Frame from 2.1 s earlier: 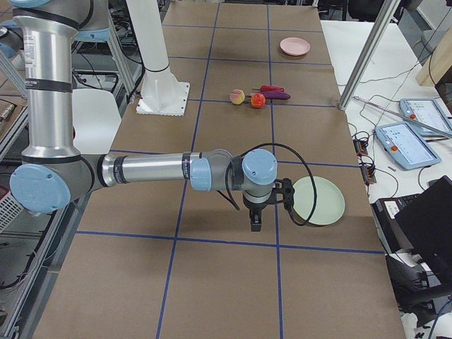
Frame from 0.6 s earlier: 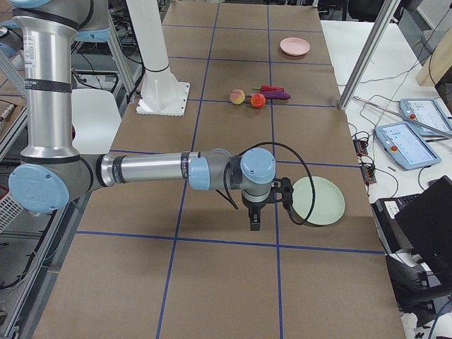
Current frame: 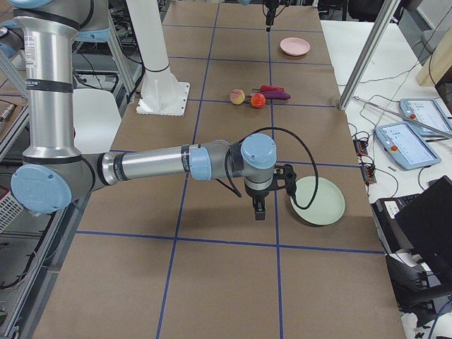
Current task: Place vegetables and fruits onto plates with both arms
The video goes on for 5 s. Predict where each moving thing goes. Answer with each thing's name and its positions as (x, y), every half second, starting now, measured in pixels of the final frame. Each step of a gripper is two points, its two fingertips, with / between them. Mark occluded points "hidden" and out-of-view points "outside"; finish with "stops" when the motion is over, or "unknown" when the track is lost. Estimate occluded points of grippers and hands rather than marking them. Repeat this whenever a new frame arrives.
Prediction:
red chili pepper: (270, 89) (270, 89) (270, 89) (270, 89) (270, 89) (270, 89) hidden hidden (307, 42) (309, 33) (307, 33)
robot's left gripper: (270, 26)/(267, 32) (274, 50)/(273, 57) (272, 74)/(272, 81) (272, 82)/(272, 88) (271, 85)/(271, 91) (269, 88)/(269, 93) (270, 88)/(270, 91) (288, 68)/(288, 70) (302, 45)/(303, 48) (305, 35)/(305, 38) (302, 33)/(303, 36)
robot's right gripper: (256, 190)/(259, 215) (260, 183)/(263, 207) (267, 167)/(268, 190) (273, 155)/(273, 177) (277, 148)/(277, 170) (277, 145)/(277, 167) (279, 132)/(278, 153) (279, 112)/(279, 132) (278, 96)/(276, 113) (276, 88)/(273, 102) (273, 85)/(271, 97)

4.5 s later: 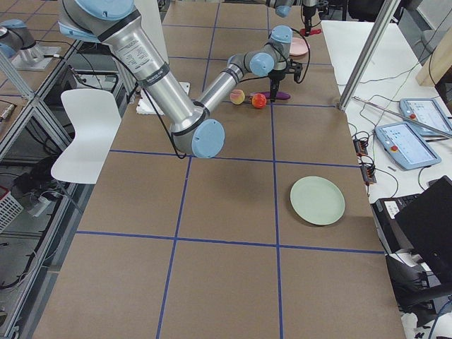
red chili pepper: (309, 32) (307, 33) (305, 34) (304, 39) (303, 43) (303, 44) (303, 45) (303, 45) (303, 45) hidden hidden
red pomegranate: (258, 101) (258, 101) (258, 101) (258, 101) (258, 101) (258, 101) (262, 98) (270, 91) (282, 90) (298, 95) (311, 102)
robot's left gripper: (305, 35)/(305, 37) (302, 33)/(303, 36) (301, 36)/(300, 39) (300, 36)/(300, 40) (301, 33)/(301, 41) (302, 31)/(301, 41) (302, 31)/(301, 41) (303, 33)/(303, 42) (299, 46)/(300, 53) (290, 68)/(293, 75) (284, 82)/(286, 89)
robot's right gripper: (276, 88)/(273, 101) (273, 85)/(271, 97) (269, 89)/(266, 100) (265, 91)/(263, 102) (262, 93)/(260, 104) (259, 94)/(257, 105) (258, 96)/(256, 105) (265, 89)/(263, 98) (282, 78)/(279, 88) (299, 80)/(295, 91) (310, 96)/(309, 107)

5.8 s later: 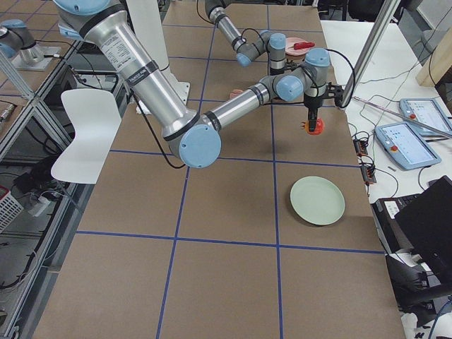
purple eggplant: hidden hidden (281, 85) (290, 70) (301, 49) (301, 45) (299, 42) (298, 41) (296, 43) stops
red pomegranate: (314, 126) (318, 145) (322, 163) (320, 176) (315, 188) stops
robot's left gripper: (276, 92)/(277, 100) (276, 96)/(276, 100) (285, 87)/(286, 90) (299, 65)/(299, 69) (310, 46)/(310, 50) (310, 38)/(310, 42) (307, 38)/(307, 41) (303, 40)/(303, 44) (300, 46)/(299, 50) (300, 44)/(299, 51) (303, 38)/(302, 48)
robot's right gripper: (311, 119)/(311, 131) (312, 132)/(313, 143) (319, 156)/(321, 168) (316, 177)/(318, 190) (311, 173)/(313, 189) (307, 144)/(308, 161) (298, 114)/(296, 130) (283, 100)/(280, 115) (274, 95)/(270, 110) (266, 92)/(262, 106) (254, 83)/(250, 96)

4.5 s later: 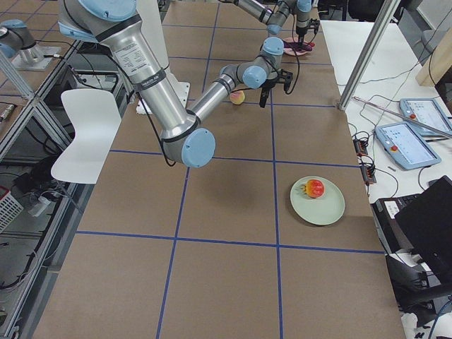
yellow-pink peach: (237, 97) (237, 97) (237, 97) (237, 97) (237, 97) (237, 97) (237, 97) (237, 97) (238, 96) (242, 89) (256, 95)
robot's left gripper: (300, 44)/(299, 51) (303, 38)/(302, 48) (305, 36)/(303, 45) (305, 35)/(304, 45) (305, 35)/(304, 45) (305, 35)/(304, 45) (305, 35)/(304, 45) (306, 34)/(305, 44) (304, 28)/(303, 36) (293, 13)/(291, 20) (279, 3)/(276, 10)
robot's right gripper: (266, 92)/(262, 106) (254, 83)/(250, 96) (246, 80)/(243, 92) (244, 82)/(240, 93) (242, 85)/(238, 96) (241, 89)/(238, 99) (240, 91)/(237, 101) (238, 91)/(235, 101) (238, 92)/(235, 101) (242, 86)/(239, 95) (253, 78)/(249, 88)

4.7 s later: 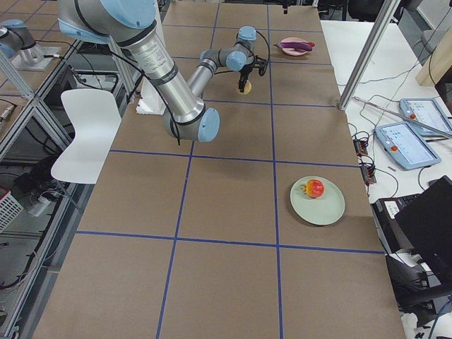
yellow-pink peach: (244, 87) (264, 101) (284, 114) (302, 133) (316, 162) (329, 188) (327, 194) (325, 200) (325, 204) (325, 207) (326, 208)
robot's left gripper: (287, 8)/(285, 15) (275, 1)/(272, 8) outside/(265, 6) outside/(259, 3) outside/(253, 1) stops
robot's right gripper: (245, 82)/(242, 92) (260, 78)/(257, 89) (284, 94)/(283, 107) (302, 129)/(304, 143) (317, 159)/(321, 175) (329, 180)/(334, 196) (332, 189)/(338, 204) (323, 193)/(330, 207) (321, 193)/(329, 208) (323, 179)/(331, 196) (301, 179)/(306, 201)

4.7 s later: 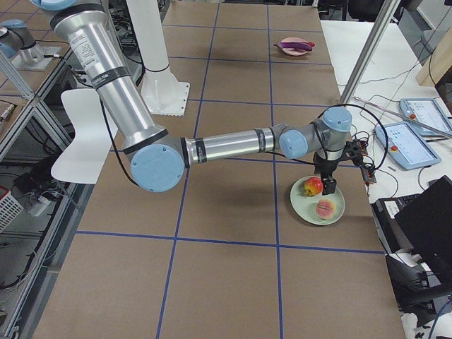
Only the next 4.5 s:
robot's right gripper: (317, 175)/(325, 194) (289, 183)/(292, 206) (272, 199)/(273, 223) (264, 198)/(263, 223) (256, 189)/(254, 213) (247, 200)/(247, 225) (249, 203)/(250, 228) stops

